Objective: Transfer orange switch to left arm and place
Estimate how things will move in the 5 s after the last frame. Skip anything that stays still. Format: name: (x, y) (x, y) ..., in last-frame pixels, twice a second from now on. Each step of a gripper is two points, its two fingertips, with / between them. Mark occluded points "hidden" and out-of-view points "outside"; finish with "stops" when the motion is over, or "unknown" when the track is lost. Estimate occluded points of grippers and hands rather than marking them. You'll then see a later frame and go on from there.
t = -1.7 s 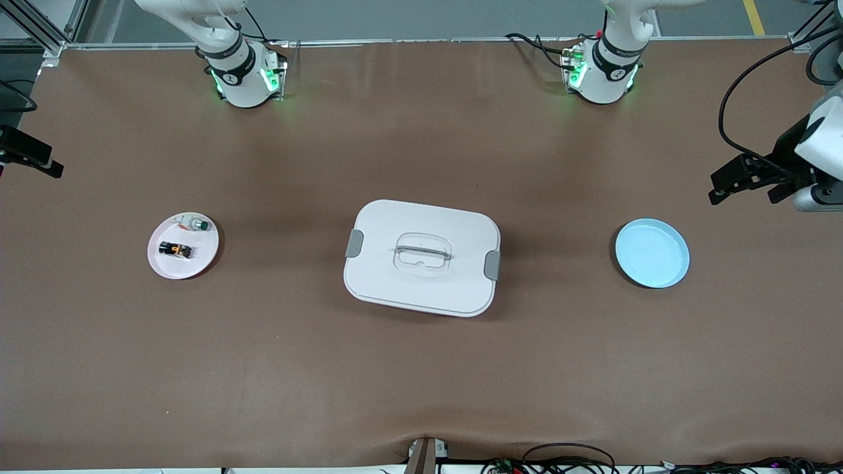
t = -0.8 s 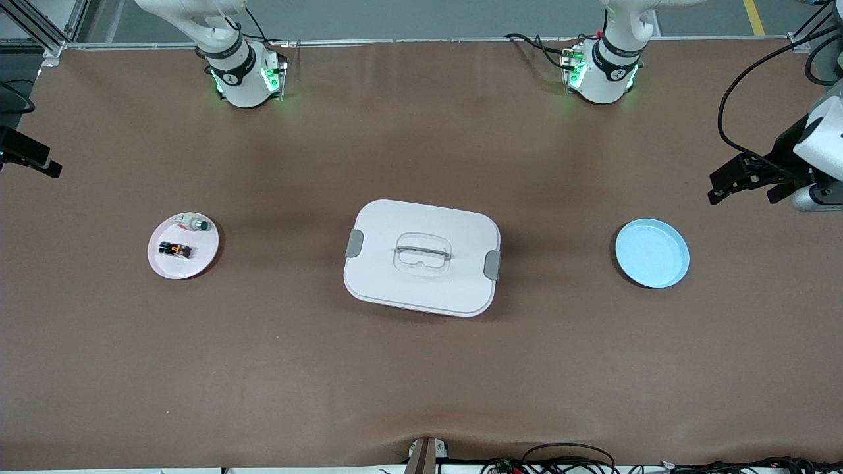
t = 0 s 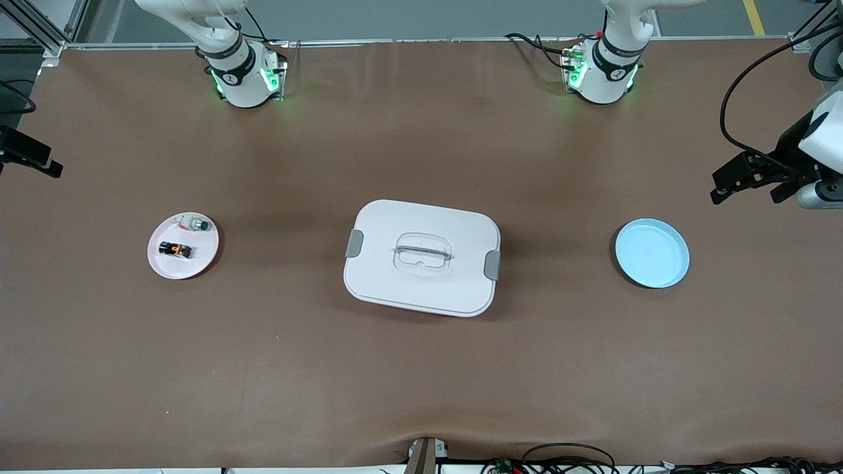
robot's right gripper: (4, 171)/(59, 172) (1, 173)/(57, 175) outside/(52, 184) (11, 195)/(65, 197) (17, 201)/(69, 203) (33, 212)/(81, 216) (33, 217)/(79, 223) (62, 230)/(105, 236) (88, 235)/(128, 241) (113, 235)/(150, 241) (125, 238)/(161, 243)

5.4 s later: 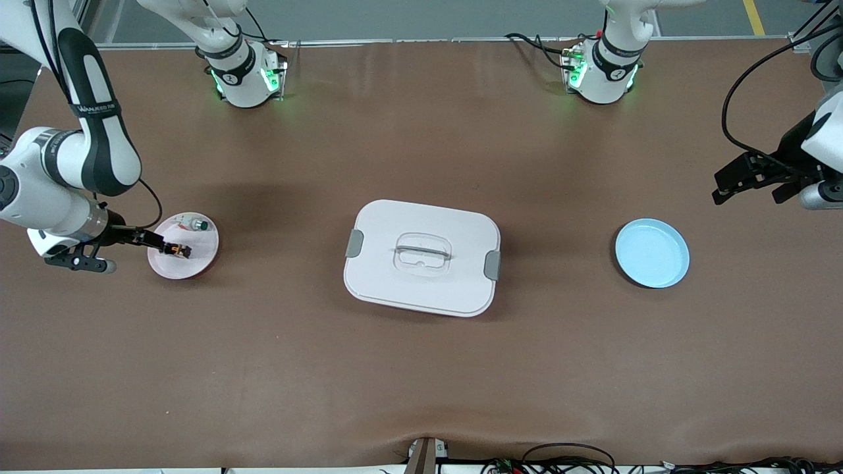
robot's right gripper: (124, 240)/(159, 245) (134, 242)/(168, 248) (141, 243)/(174, 249) (151, 244)/(183, 250) (151, 245)/(184, 251) (154, 246)/(186, 252) (156, 246)/(185, 252) (158, 247)/(182, 252) (159, 243)/(182, 249) (155, 241)/(178, 249) (164, 240)/(186, 251)

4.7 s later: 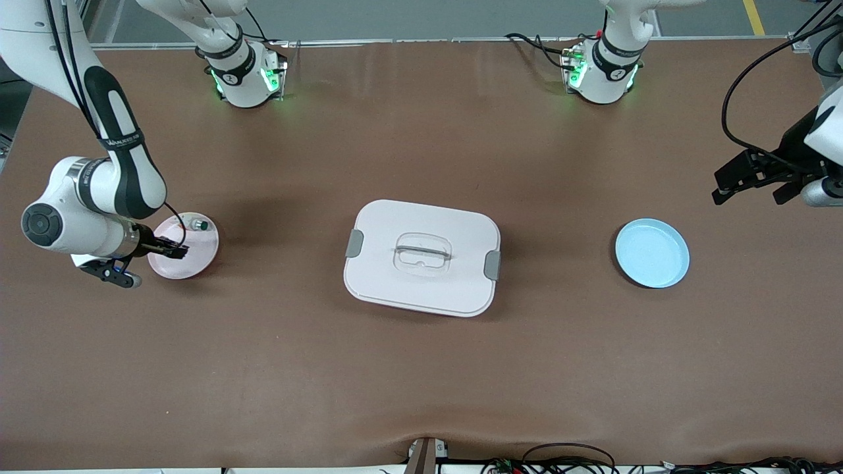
orange and black switch: (173, 249) (185, 251) (225, 255) (274, 254) (324, 245) (356, 233) (384, 216) (407, 211) (422, 218) (431, 224) (433, 225)
robot's left gripper: (717, 200)/(773, 200) (702, 189)/(753, 192) (670, 165)/(712, 175) (635, 143)/(666, 161) (560, 151)/(585, 167) (507, 188)/(534, 203) (458, 218)/(489, 227) (436, 221)/(467, 230) (414, 216)/(446, 226) stops
robot's right gripper: (158, 241)/(181, 251) (167, 240)/(189, 251) (208, 242)/(229, 257) (261, 239)/(279, 258) (319, 225)/(334, 250) (351, 211)/(363, 239) (379, 193)/(388, 224) (402, 190)/(408, 223) (421, 195)/(425, 228) (429, 200)/(432, 234) (431, 200)/(434, 234)

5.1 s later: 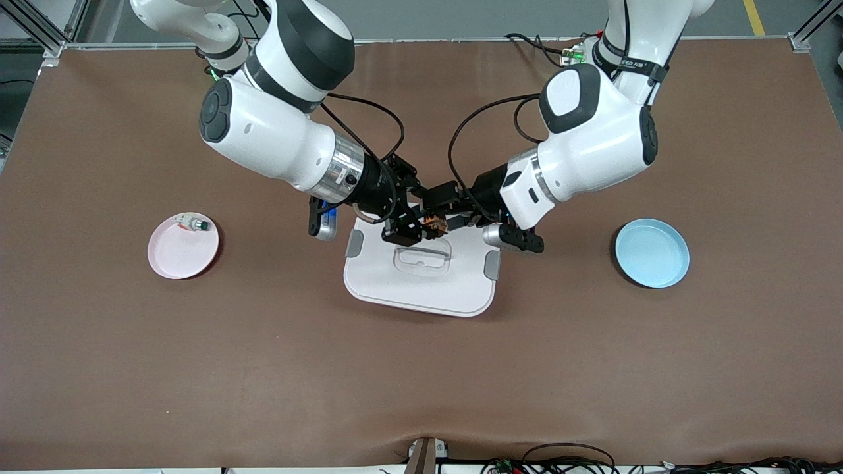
orange and black switch: (433, 225) (435, 227) (436, 228) (437, 228) (438, 229) (441, 227) (465, 210) (510, 189) (567, 157) (608, 149) (632, 157)
robot's left gripper: (413, 215)/(445, 225) (414, 213)/(446, 224) (418, 218)/(433, 223) (419, 217)/(433, 223) (420, 218)/(434, 223) (421, 217)/(436, 223) (447, 199)/(461, 206) (493, 177)/(510, 185) (548, 148)/(569, 155) (589, 144)/(612, 144) (608, 156)/(629, 148)
robot's right gripper: (431, 200)/(434, 234) (432, 203)/(435, 237) (434, 202)/(437, 236) (434, 202)/(437, 236) (432, 197)/(436, 242) (424, 200)/(429, 245) (380, 198)/(393, 242) (320, 193)/(344, 230) (244, 198)/(278, 226) (178, 197)/(220, 212) (111, 198)/(157, 202)

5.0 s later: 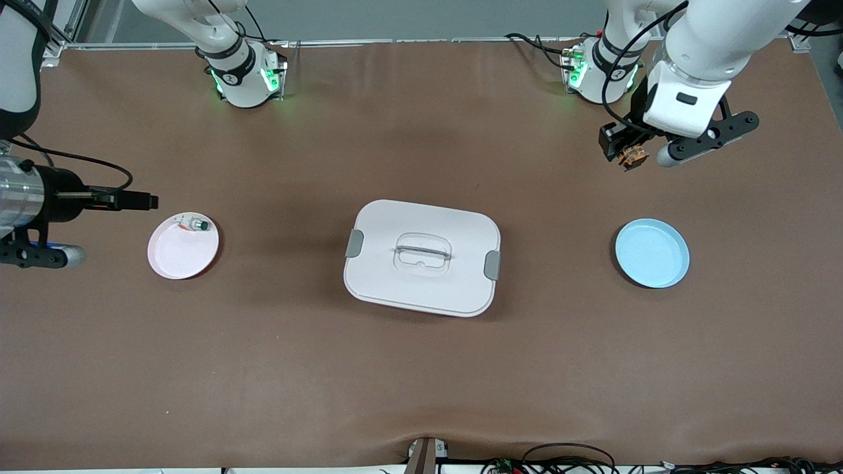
orange and black switch: (632, 157) (637, 163) (647, 181) (656, 199) (661, 213) (659, 222) (657, 230) (658, 236) (657, 241) (657, 246) (657, 249)
robot's left gripper: (608, 156)/(629, 148) (615, 168)/(630, 153) (646, 178)/(656, 160) (650, 213)/(652, 194) (665, 230)/(664, 211) (656, 236)/(654, 219) (658, 241)/(655, 225) (657, 247)/(655, 231) (656, 251)/(655, 236) (655, 256)/(655, 241) (656, 259)/(655, 244)
robot's right gripper: (111, 198)/(157, 202) (80, 201)/(128, 202) (78, 203)/(125, 205) (67, 206)/(116, 209) (57, 207)/(107, 208) (46, 209)/(97, 211) (24, 196)/(78, 199) (8, 197)/(64, 200) (6, 194)/(62, 198) (11, 184)/(66, 186) (8, 185)/(64, 187)

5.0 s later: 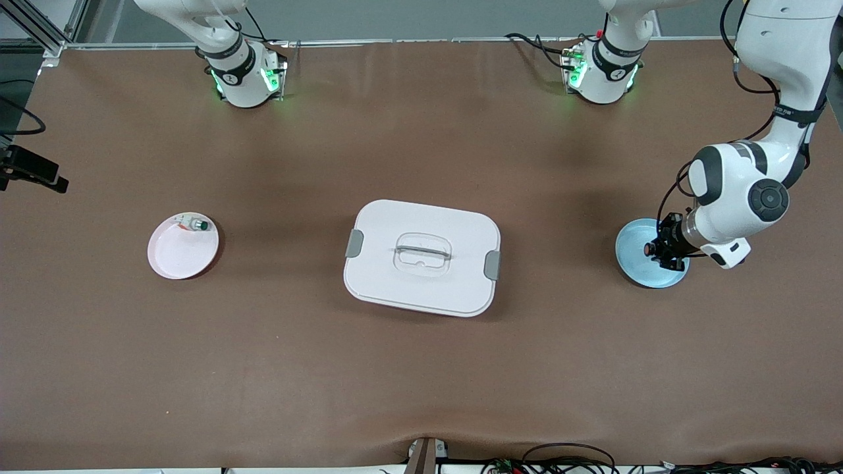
robot's left gripper: (656, 259)/(655, 244) (652, 260)/(651, 245) (651, 260)/(650, 245) (650, 260)/(650, 246) (654, 270)/(653, 243) (657, 274)/(655, 241) (656, 274)/(655, 241) (650, 275)/(650, 242) (650, 275)/(651, 243) (662, 273)/(662, 240) (663, 263)/(680, 235)

